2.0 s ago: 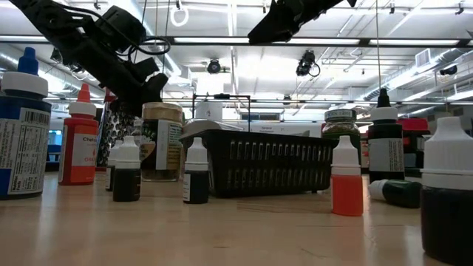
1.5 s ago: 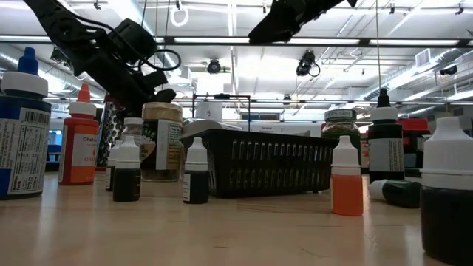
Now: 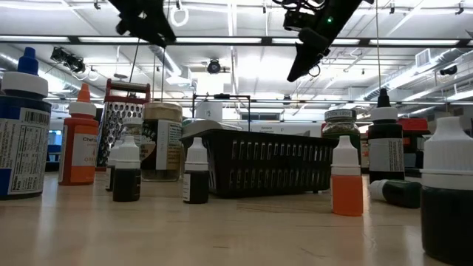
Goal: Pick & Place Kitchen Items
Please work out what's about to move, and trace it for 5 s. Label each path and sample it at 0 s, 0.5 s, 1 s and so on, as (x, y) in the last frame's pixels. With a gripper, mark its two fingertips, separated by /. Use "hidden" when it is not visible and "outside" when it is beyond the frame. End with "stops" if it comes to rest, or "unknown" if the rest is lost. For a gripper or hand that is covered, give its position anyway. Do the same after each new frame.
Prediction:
robot's left gripper: (166, 47)/(175, 41) (153, 53)/(162, 46) (159, 46)/(167, 37) stops
robot's right gripper: (289, 80)/(291, 81) (313, 89)/(315, 91) (336, 120)/(338, 120) (332, 119)/(334, 120) (337, 128)/(339, 128) (331, 124)/(332, 123) (332, 123)/(333, 123) (332, 123)/(335, 123) (333, 124)/(334, 121) (333, 116)/(335, 115) (337, 131)/(339, 129)

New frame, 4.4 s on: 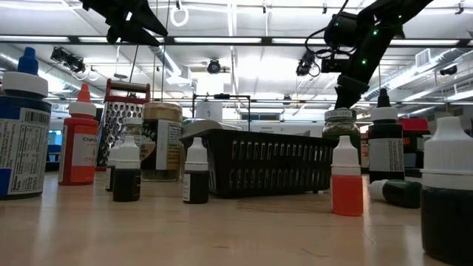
red cereal box: hidden hidden hidden hidden hidden (304, 107) (282, 89) (269, 74) (269, 74) (264, 68) (262, 65)
robot's left gripper: (160, 45)/(168, 36) (161, 44)/(168, 35) (161, 44)/(168, 35) (161, 44)/(168, 35) (161, 44)/(168, 34) (164, 49)/(171, 40) (206, 48)/(212, 41) (245, 47)/(251, 42) (264, 48)/(272, 44) (262, 53)/(269, 48) (263, 52)/(267, 50)
robot's right gripper: (333, 118)/(336, 115) (336, 128)/(339, 127) (340, 137)/(343, 134) (344, 137)/(344, 137) (326, 115)/(327, 115) (309, 97)/(308, 96) (282, 71)/(280, 72) (276, 62)/(274, 62) (276, 61)/(274, 62) (270, 53)/(268, 54) (270, 52)/(268, 54)

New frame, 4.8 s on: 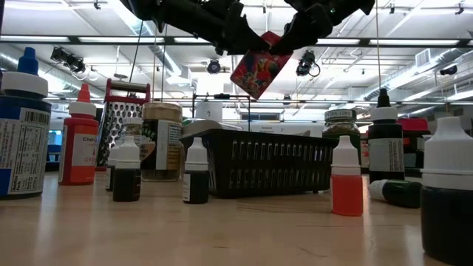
red cereal box: (262, 65) (260, 65) (249, 61) (215, 32) (201, 60) (190, 91) (190, 106) (192, 119) (191, 125) (182, 134) (181, 137)
robot's left gripper: (263, 53)/(268, 49) (263, 53)/(266, 51) (254, 46)/(258, 44) (217, 17)/(221, 13) (202, 48)/(206, 44) (191, 82)/(195, 78) (185, 97)/(190, 94) (193, 104)/(199, 101) (190, 112)/(197, 110) (186, 124)/(194, 122) (186, 118)/(198, 117)
robot's right gripper: (270, 52)/(268, 53) (271, 54)/(268, 55) (286, 47)/(284, 48) (296, 52)/(294, 54) (297, 53)/(295, 54) (295, 49)/(292, 52) (293, 48)/(291, 51) (293, 46)/(290, 49) (294, 46)/(290, 49) (294, 46)/(290, 49) (283, 51)/(281, 54)

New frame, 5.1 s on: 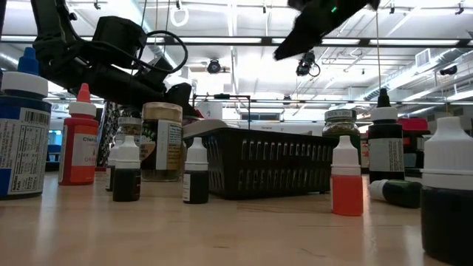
spice jar with tan lid: (161, 142) (161, 142) (156, 141) (152, 141) (142, 140) stops
robot's left gripper: (187, 118)/(198, 117) (187, 118)/(197, 117) (185, 112)/(194, 111) (176, 114)/(188, 115) (170, 100)/(185, 103) (165, 52)/(179, 49) (168, 30)/(180, 23) (181, 9)/outside (183, 4)/outside (159, 46)/(165, 36) (137, 84)/(150, 79)
robot's right gripper: (271, 60)/(271, 63) (237, 108)/(238, 108) (239, 110)/(239, 109) (242, 113)/(242, 113) (242, 112)/(243, 112) (258, 86)/(258, 86) (285, 86)/(286, 85) (289, 68)/(287, 67) (296, 41)/(289, 49) (286, 27)/(280, 36) (286, 26)/(280, 36)

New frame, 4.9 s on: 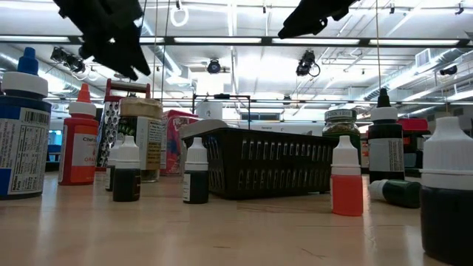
spice jar with white lid: (129, 149) (129, 149) (129, 148) (129, 148) (130, 148) (143, 126) (177, 72) (198, 94) (201, 126) (194, 148) (194, 147)
robot's left gripper: (138, 78)/(149, 74) (130, 111)/(144, 111) (122, 131)/(137, 130) (126, 134)/(140, 133) (130, 133)/(142, 132) (141, 108)/(152, 104) (171, 63)/(179, 54) (203, 78)/(211, 68) (197, 112)/(207, 109) (190, 122)/(201, 121) (190, 123)/(201, 121)
robot's right gripper: (286, 26)/(280, 36) (285, 26)/(279, 36) (282, 24)/(277, 35) (274, 23)/(269, 33) (273, 36)/(268, 45) stops

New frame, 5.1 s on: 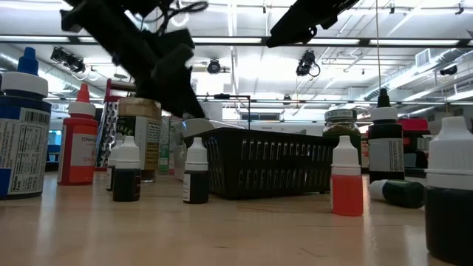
spice jar with tan lid: (137, 140) (137, 140) (137, 140) (136, 140) (135, 140) (152, 108) (170, 77) (188, 46) (215, 88) (234, 126) (224, 142)
robot's left gripper: (192, 119)/(204, 116) (181, 92)/(189, 87) (155, 106)/(162, 97) (154, 106)/(156, 99) (141, 120)/(143, 115) (139, 128)/(144, 125) (149, 108)/(157, 97) (191, 46)/(196, 25) (233, 58)/(240, 47) (229, 112)/(236, 108) (221, 127)/(228, 124)

